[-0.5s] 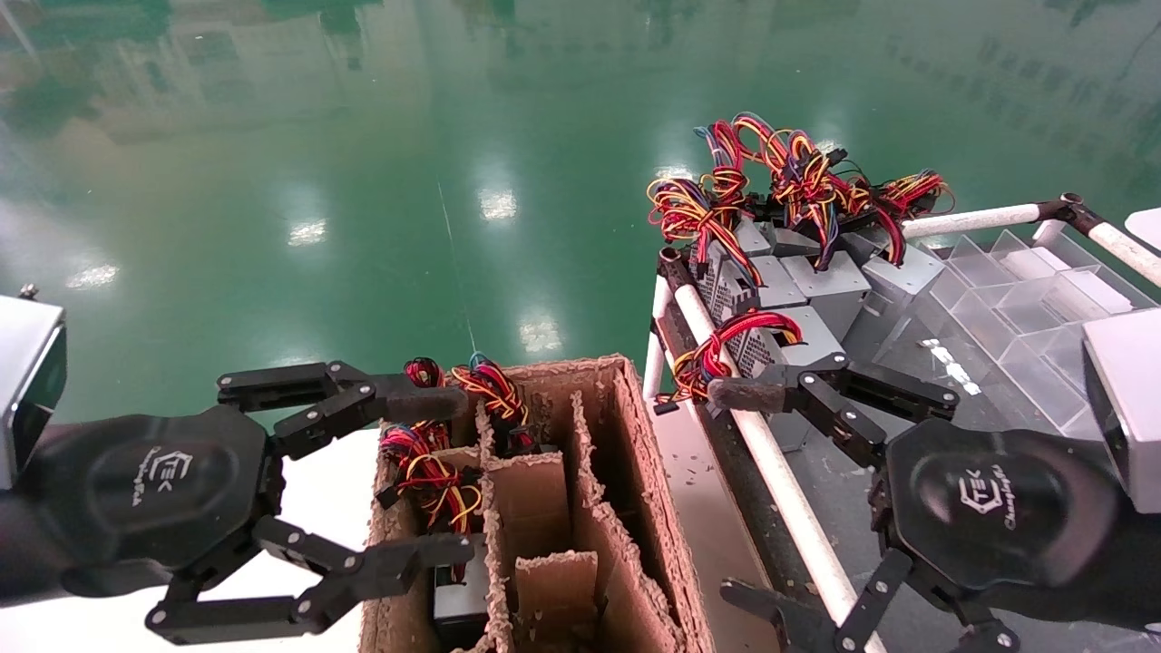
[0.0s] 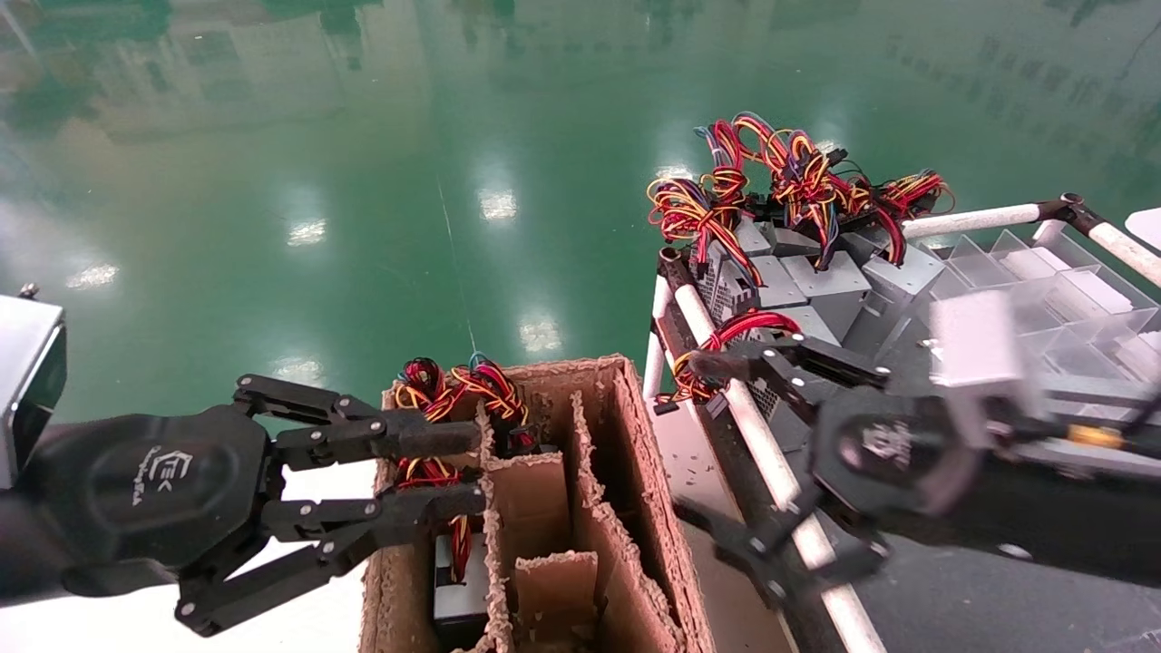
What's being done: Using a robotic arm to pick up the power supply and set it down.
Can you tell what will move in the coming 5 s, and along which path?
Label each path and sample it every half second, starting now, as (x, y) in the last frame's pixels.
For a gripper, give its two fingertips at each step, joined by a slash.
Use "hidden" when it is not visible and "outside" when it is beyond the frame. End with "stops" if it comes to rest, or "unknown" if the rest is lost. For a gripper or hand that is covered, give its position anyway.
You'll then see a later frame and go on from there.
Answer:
grey power supply with coloured cables: (521, 435) (521, 435) (521, 435) (521, 435) (521, 435) (521, 435) (521, 435) (521, 433) (533, 413) (563, 365) (593, 317)
robot's left gripper: (476, 513)/(476, 431) (482, 480)/(482, 459) (482, 476)/(482, 462) (479, 500)/(479, 441) (462, 547)/(464, 405) (444, 578)/(450, 387) stops
robot's right gripper: (655, 503)/(684, 387) (603, 405)/(646, 326) (559, 385)/(604, 321) (493, 404)/(538, 352) (484, 412)/(526, 359) (480, 399)/(514, 360) (479, 391)/(494, 374) (484, 378)/(488, 374) (481, 351)/(484, 348) (511, 265)/(514, 263) (602, 125)/(605, 124)

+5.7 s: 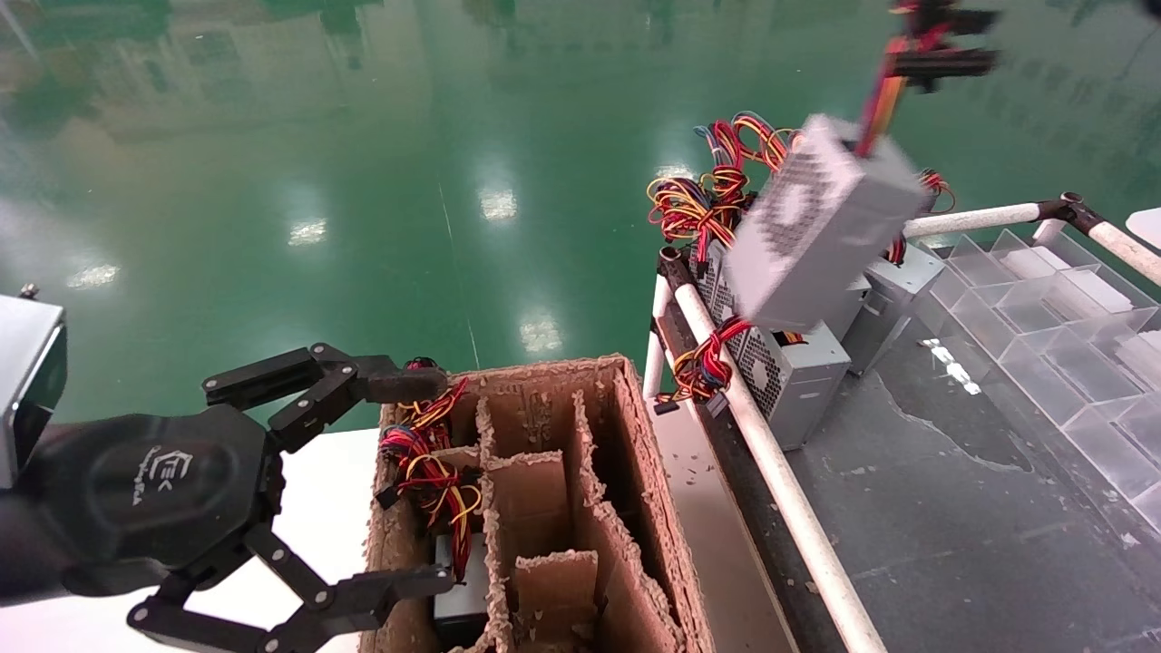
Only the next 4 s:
grey power supply with coloured cables: (825, 214) (1041, 243) (958, 322) (898, 332) (844, 324) (835, 328) (829, 334) stops
robot's right gripper: outside outside (1033, 145)/(1036, 146) (913, 174)/(915, 174) (853, 169)/(855, 169) (843, 182)/(845, 182) (841, 187)/(851, 185) (843, 175)/(871, 171) (804, 204)/(839, 186)

